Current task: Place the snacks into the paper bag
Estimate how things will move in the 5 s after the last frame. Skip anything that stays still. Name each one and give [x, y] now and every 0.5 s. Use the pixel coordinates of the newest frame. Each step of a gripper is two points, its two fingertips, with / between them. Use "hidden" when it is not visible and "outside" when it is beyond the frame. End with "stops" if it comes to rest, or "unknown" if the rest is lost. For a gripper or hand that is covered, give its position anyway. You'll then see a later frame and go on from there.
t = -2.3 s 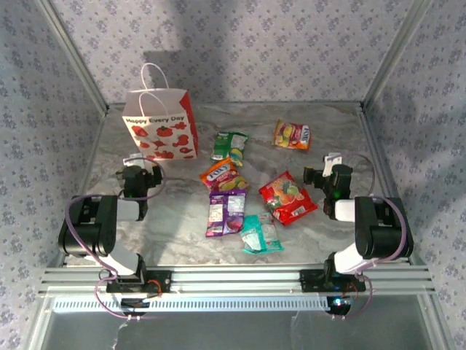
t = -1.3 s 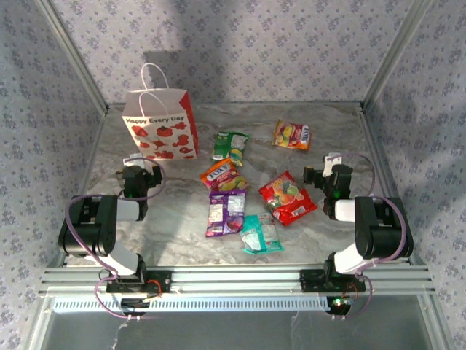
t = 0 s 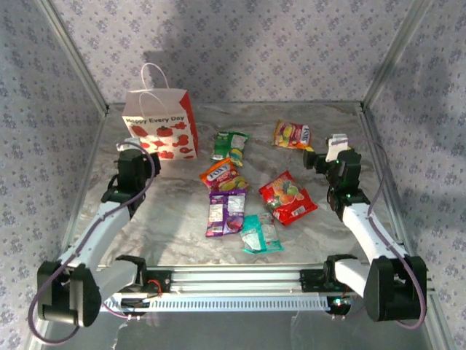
red and white paper bag: [162, 124] [162, 124] [162, 124] [162, 124] [162, 124] [162, 124] [166, 132] [166, 145] [161, 159] [160, 171] [158, 178]
robot's left gripper: [128, 160]/[150, 155] [134, 142]/[155, 139] [144, 127]/[164, 122] [150, 112]/[171, 106] [156, 109]/[172, 104] [165, 106]/[168, 105] [166, 111]/[166, 111] [166, 123]/[166, 123] [161, 135]/[161, 135] [160, 151]/[160, 151] [150, 177]/[153, 176]
robot's right gripper: [309, 148]/[337, 147] [290, 150]/[316, 145] [277, 154]/[303, 145] [279, 155]/[305, 146] [279, 155]/[305, 147] [278, 155]/[305, 147] [278, 154]/[305, 146] [277, 155]/[304, 147] [272, 157]/[299, 148] [267, 159]/[293, 149] [256, 160]/[282, 148]

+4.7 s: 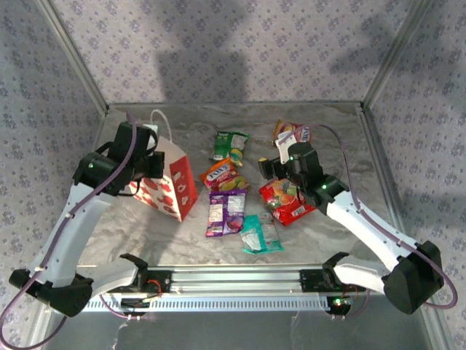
red and white paper bag: [159, 176] [157, 179] [157, 179] [157, 179] [157, 179] [156, 180] [155, 181] [163, 184] [167, 183] [170, 166] [177, 158]
robot's left gripper: [156, 161]/[157, 161] [143, 181]/[149, 181] [140, 182]/[150, 180] [139, 188]/[153, 183] [136, 188]/[150, 181] [142, 186]/[154, 180] [144, 187]/[149, 184] [145, 187]/[145, 187] [144, 175]/[144, 174] [150, 157]/[150, 157] [154, 148]/[155, 148]
robot's right gripper: [263, 159]/[290, 149] [253, 160]/[278, 147] [252, 162]/[277, 148] [252, 163]/[277, 148] [254, 164]/[279, 149] [259, 163]/[285, 149] [262, 164]/[287, 151] [262, 164]/[288, 150] [263, 163]/[290, 150] [266, 162]/[292, 150] [264, 158]/[290, 146]

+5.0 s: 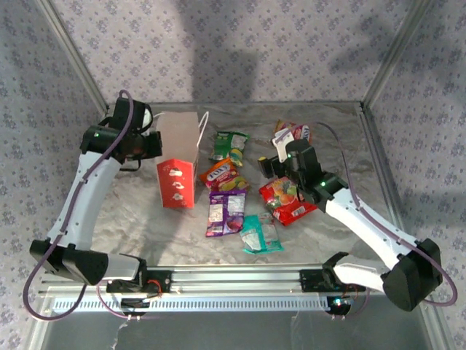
robot's left gripper: [155, 148]/[155, 148] [150, 150]/[152, 149] [145, 147]/[156, 146] [133, 144]/[149, 141] [134, 133]/[150, 128] [139, 120]/[151, 117] [134, 123]/[137, 122] [135, 134]/[137, 133] [139, 140]/[140, 139] [139, 144]/[140, 142] [139, 145]/[140, 144]
robot's right gripper: [264, 158]/[290, 146] [259, 160]/[285, 147] [251, 162]/[276, 147] [253, 159]/[278, 144] [257, 154]/[284, 139] [258, 153]/[285, 139] [261, 152]/[289, 139] [265, 156]/[293, 146] [269, 157]/[297, 148] [279, 164]/[307, 160] [290, 175]/[318, 179]

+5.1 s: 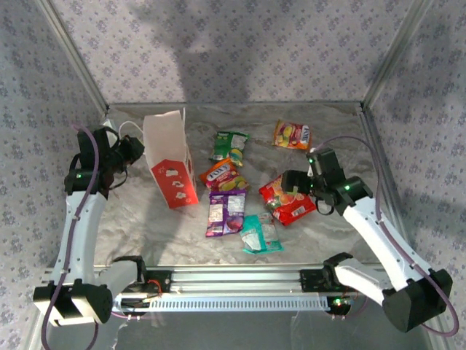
teal snack packet: [261, 233] [261, 233] [261, 233] [261, 233] [260, 233] [258, 231] [257, 229] [256, 225] [258, 217] [258, 205] [254, 169]
robot's right gripper: [287, 180]/[314, 184] [276, 211]/[300, 218] [269, 234]/[292, 243] [262, 238]/[284, 247] [256, 238]/[278, 246] [249, 230]/[270, 238] [247, 232]/[268, 235] [253, 228]/[263, 229] [258, 217]/[264, 217] [261, 207]/[264, 207] [260, 172]/[263, 172]

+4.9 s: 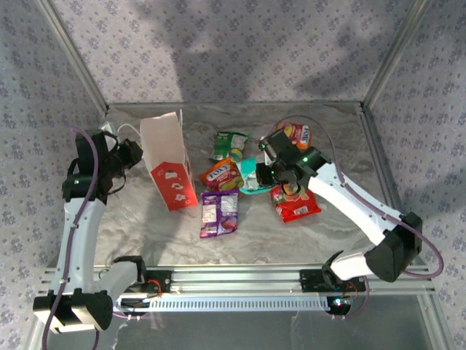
teal snack packet: [256, 176] [249, 142] [224, 110] [171, 106] [148, 111] [151, 127] [157, 137] [167, 151] hidden hidden hidden
robot's right gripper: [260, 177]/[263, 177] [256, 147]/[259, 146] [232, 117]/[234, 117] [182, 114]/[184, 113] [158, 117]/[161, 116] [161, 130]/[163, 128] [168, 140]/[170, 138] [168, 143]/[173, 140] [165, 145]/[172, 139] [200, 167]/[218, 150] [234, 167]/[258, 155]

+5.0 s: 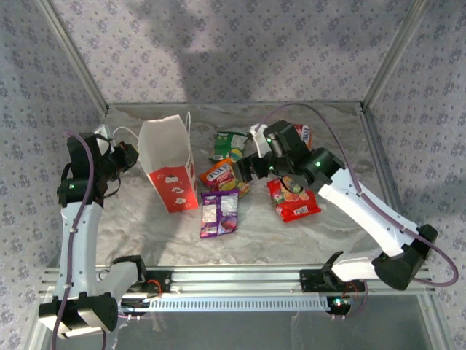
purple snack packet: [219, 214] [219, 214] [219, 214] [219, 214] [219, 214] [219, 214] [219, 214] [221, 214] [229, 214] [237, 215] [240, 216]
robot's right gripper: [235, 167]/[258, 156] [249, 185]/[271, 182] [240, 195]/[257, 195] [234, 213]/[242, 213] [230, 231]/[238, 229] [231, 235]/[241, 233] [231, 230]/[239, 228] [235, 230]/[236, 230] [246, 221]/[247, 221] [258, 226]/[262, 226] [247, 223]/[269, 220]

